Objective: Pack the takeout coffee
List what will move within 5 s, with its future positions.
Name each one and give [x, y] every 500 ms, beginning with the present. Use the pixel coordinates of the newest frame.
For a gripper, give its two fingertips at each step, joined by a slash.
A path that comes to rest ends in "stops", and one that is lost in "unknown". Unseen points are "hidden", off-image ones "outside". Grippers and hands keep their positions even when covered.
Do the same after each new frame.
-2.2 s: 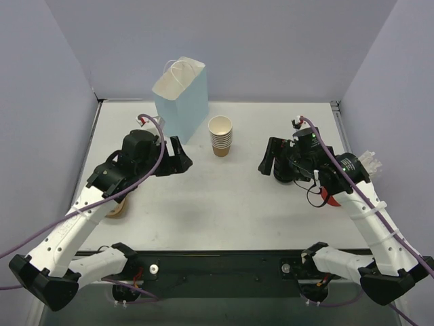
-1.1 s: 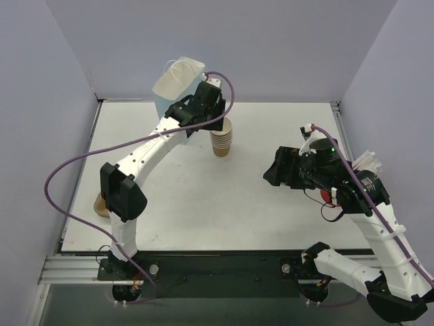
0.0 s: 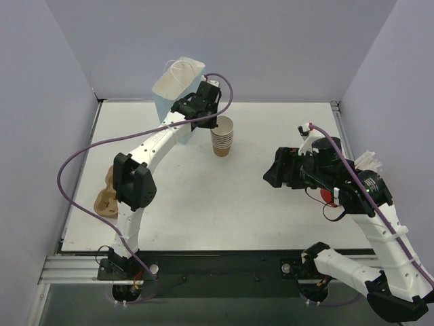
brown paper cup: [222, 130] [226, 125] [224, 133] [211, 162] [198, 191] [205, 191] [210, 195] stops
robot's left gripper: [210, 124]/[212, 124] [214, 117]/[216, 117] [217, 110]/[218, 110] [196, 112]/[197, 112] [182, 189]/[184, 189] [194, 184]/[196, 184] [199, 187]/[200, 187] [195, 189]/[205, 190] [189, 173]/[209, 175] [183, 174]/[204, 176] [183, 174]/[203, 177]
robot's right gripper: [265, 177]/[283, 176] [265, 177]/[283, 176] [265, 176]/[283, 175] [267, 173]/[285, 174] [281, 159]/[298, 165] [286, 156]/[302, 162] [283, 152]/[296, 157] [274, 151]/[286, 153] [275, 154]/[283, 155] [275, 154]/[282, 155] [278, 153]/[280, 153]

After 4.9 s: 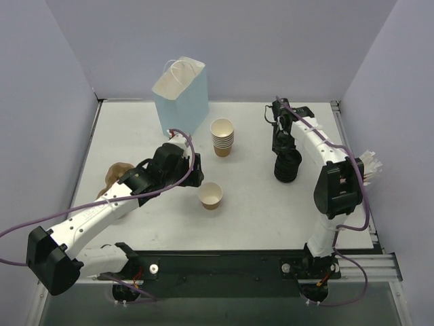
black plastic lid: [290, 157] [287, 152] [239, 138] [227, 133] [223, 141] [225, 143] [224, 144] [213, 165] [205, 190] [207, 191] [208, 192]
robot's left gripper: [183, 174]/[203, 176] [182, 173]/[202, 175] [192, 166]/[209, 167] [196, 148]/[206, 145] [207, 135]/[212, 132] [219, 143]/[224, 141] [222, 142]/[222, 142] [207, 166]/[207, 166] [208, 188]/[208, 188] [212, 190]/[212, 190] [213, 192]/[213, 192]
robot's right gripper: [278, 154]/[281, 154] [272, 146]/[274, 146] [238, 132]/[238, 133] [229, 127]/[229, 128] [223, 136]/[223, 136] [222, 137]/[222, 137] [223, 139]/[223, 140] [241, 141]/[248, 150] [261, 159]/[277, 166] [267, 161]/[285, 167] [269, 163]/[287, 168]

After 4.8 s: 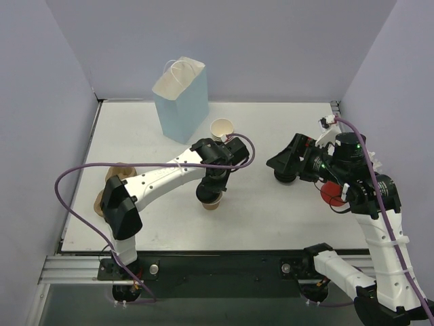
robot's left gripper: [213, 191]/[213, 191] [213, 192]/[213, 192] [215, 192]/[215, 192] [214, 192]/[218, 194] [218, 183]/[226, 186] [178, 175]/[191, 174] [189, 189]/[198, 188] [196, 191]/[203, 190] stops
robot's right gripper: [269, 162]/[287, 168] [269, 162]/[288, 168] [270, 162]/[289, 167] [271, 163]/[290, 168] [271, 161]/[290, 167] [241, 175]/[260, 180] [217, 185]/[235, 188] [217, 187]/[231, 189] [218, 188]/[231, 190] [218, 190]/[231, 192] [219, 192]/[229, 192]

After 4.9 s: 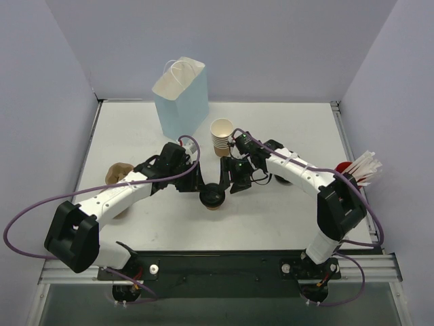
black plastic lid: [212, 194] [213, 193] [214, 192] [215, 193] [215, 193] [215, 193] [215, 193] [214, 186] [214, 187] stops
robot's left gripper: [199, 190]/[207, 190] [198, 190]/[207, 190] [198, 189]/[206, 189] [195, 188]/[204, 188] [190, 186]/[200, 185] [188, 186]/[198, 186] [187, 186]/[198, 186] [187, 187]/[197, 187] [180, 188]/[190, 187] stops
robot's right gripper: [220, 192]/[229, 193] [221, 188]/[226, 188] [223, 186]/[223, 186] [223, 183]/[225, 183] [223, 187]/[227, 187] [223, 188]/[228, 189] [223, 191]/[227, 192] [224, 184]/[224, 184] [224, 187]/[225, 186] stops

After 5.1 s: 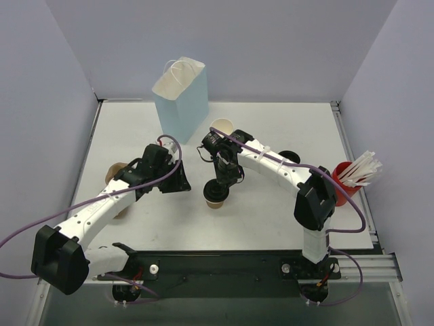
robot's left gripper: [181, 189]/[191, 188] [182, 190]/[192, 189] [183, 191]/[193, 189] [192, 195]/[200, 193] [194, 195]/[202, 193] [192, 192]/[200, 190] [192, 193]/[201, 190] [194, 194]/[203, 191] [196, 193]/[205, 191] stops
robot's right gripper: [225, 188]/[225, 188] [223, 188]/[223, 188] [223, 188]/[223, 188] [223, 188]/[224, 188] [223, 189]/[225, 188] [218, 187]/[230, 185] [217, 183]/[231, 182] [213, 185]/[226, 184] [216, 191]/[226, 190] stops

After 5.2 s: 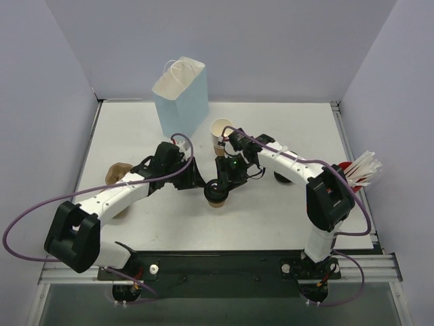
robot's left gripper: [197, 186]/[206, 185] [195, 179]/[203, 178] [195, 181]/[203, 181] [195, 189]/[203, 189] [192, 192]/[200, 191] [195, 189]/[203, 189] [196, 189]/[203, 189] [196, 192]/[204, 192] [197, 191]/[206, 190] [196, 187]/[206, 186] [194, 181]/[208, 180]

